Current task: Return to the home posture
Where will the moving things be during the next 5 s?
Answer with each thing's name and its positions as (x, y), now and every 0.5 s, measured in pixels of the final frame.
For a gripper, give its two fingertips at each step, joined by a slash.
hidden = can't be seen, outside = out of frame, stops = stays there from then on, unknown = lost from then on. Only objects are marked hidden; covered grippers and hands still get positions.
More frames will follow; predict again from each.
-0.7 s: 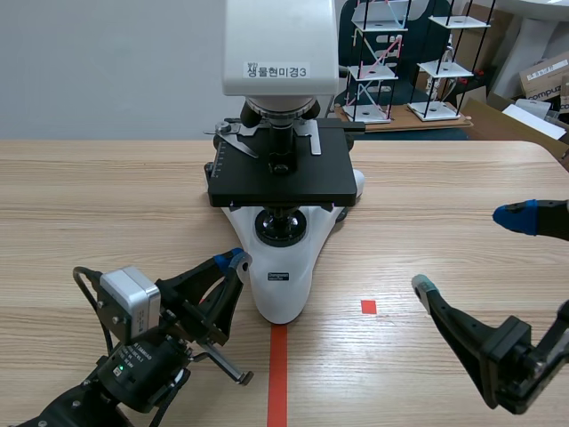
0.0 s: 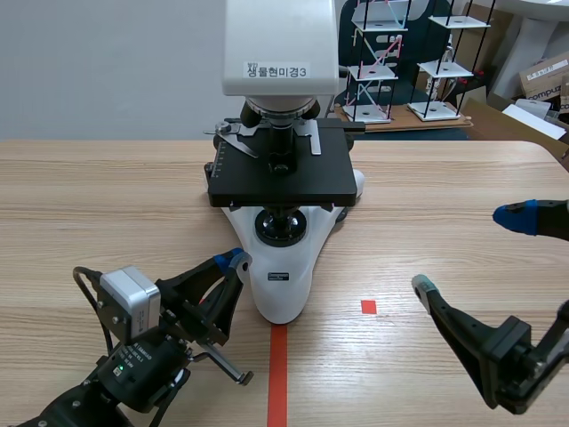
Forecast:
robot's left gripper: (244, 259)/(244, 259) (239, 264)/(239, 264) (144, 258)/(144, 258) (71, 324)/(75, 329) outside/(22, 400) outside/(23, 398) outside/(25, 412) outside/(1, 421) stops

